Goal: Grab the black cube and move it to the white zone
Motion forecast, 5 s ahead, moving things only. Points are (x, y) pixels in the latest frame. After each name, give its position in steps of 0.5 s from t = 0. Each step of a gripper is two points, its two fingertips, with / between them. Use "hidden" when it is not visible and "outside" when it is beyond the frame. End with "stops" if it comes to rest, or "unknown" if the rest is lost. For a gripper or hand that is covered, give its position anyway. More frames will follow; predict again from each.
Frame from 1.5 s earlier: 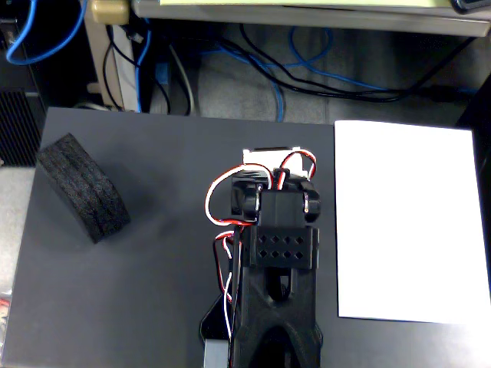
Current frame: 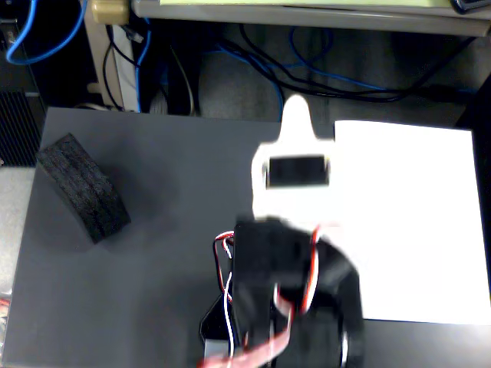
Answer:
black foam block: (84, 189) (84, 189) (84, 189) (84, 189) (84, 189) (84, 189) (86, 188) (84, 167) (74, 125) hidden hidden
white robot gripper: (296, 96)/(296, 103) (142, 67)/(148, 72) (111, 96)/(121, 94) (24, 178)/(113, 129) (26, 178)/(117, 128) (24, 209)/(104, 153) (38, 227)/(111, 173) (45, 198)/(111, 160) (73, 128)/(132, 118) (233, 134)/(261, 110) (393, 140)/(390, 101)

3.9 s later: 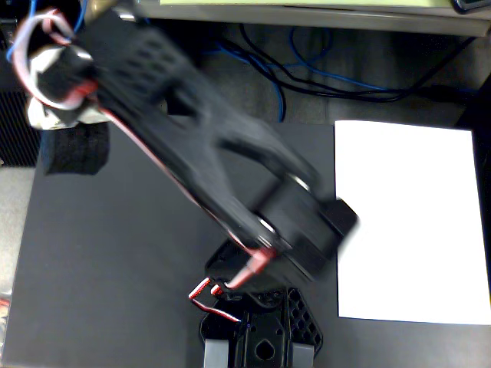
black foam block: (74, 125) hidden hidden hidden hidden (430, 182) stops
white robot gripper: (41, 127)/(107, 120) (201, 133)/(235, 111) (361, 138)/(364, 103) (450, 153)/(435, 107) (433, 183)/(420, 129) (416, 212)/(405, 151) (416, 189)/(392, 134) (362, 43)/(356, 40) (326, 34)/(326, 43) (297, 66)/(298, 74) (281, 109)/(282, 116)

